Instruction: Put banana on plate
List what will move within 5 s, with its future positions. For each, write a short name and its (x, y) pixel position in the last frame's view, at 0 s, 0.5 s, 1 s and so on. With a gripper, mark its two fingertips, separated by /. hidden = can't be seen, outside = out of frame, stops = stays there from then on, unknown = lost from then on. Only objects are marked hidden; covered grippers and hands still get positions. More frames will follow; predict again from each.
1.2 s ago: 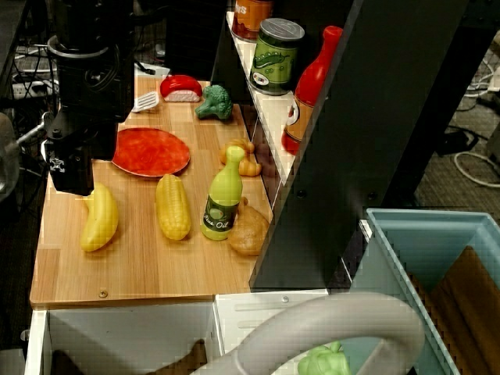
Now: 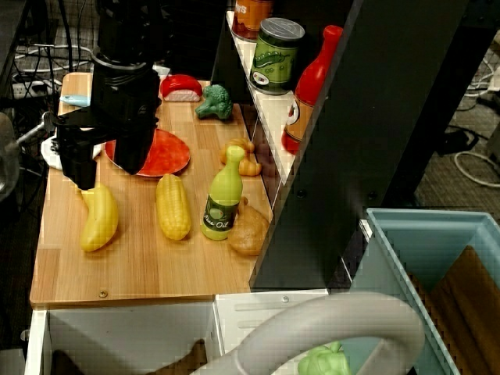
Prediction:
yellow banana: (101, 216) (101, 216) (101, 216) (101, 216) (106, 216) (112, 216) (118, 216) (124, 207) (140, 158) (155, 119) (154, 131)
black robot gripper: (86, 187)/(131, 173) (81, 182)/(129, 172) (76, 177)/(127, 171) (73, 183)/(125, 175) (80, 196)/(128, 187) (89, 211)/(133, 200) (99, 225)/(139, 213) (109, 223)/(145, 211) (132, 177)/(165, 167) (152, 139)/(181, 131) (152, 138)/(182, 129)

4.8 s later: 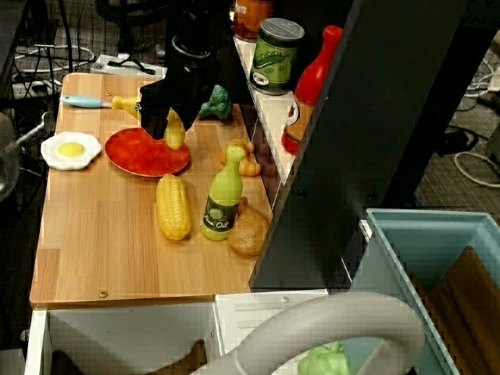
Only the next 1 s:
yellow banana: (159, 119) (148, 143) (146, 145)
black robot gripper: (157, 138)/(184, 130) (147, 138)/(179, 129) (146, 138)/(179, 130)

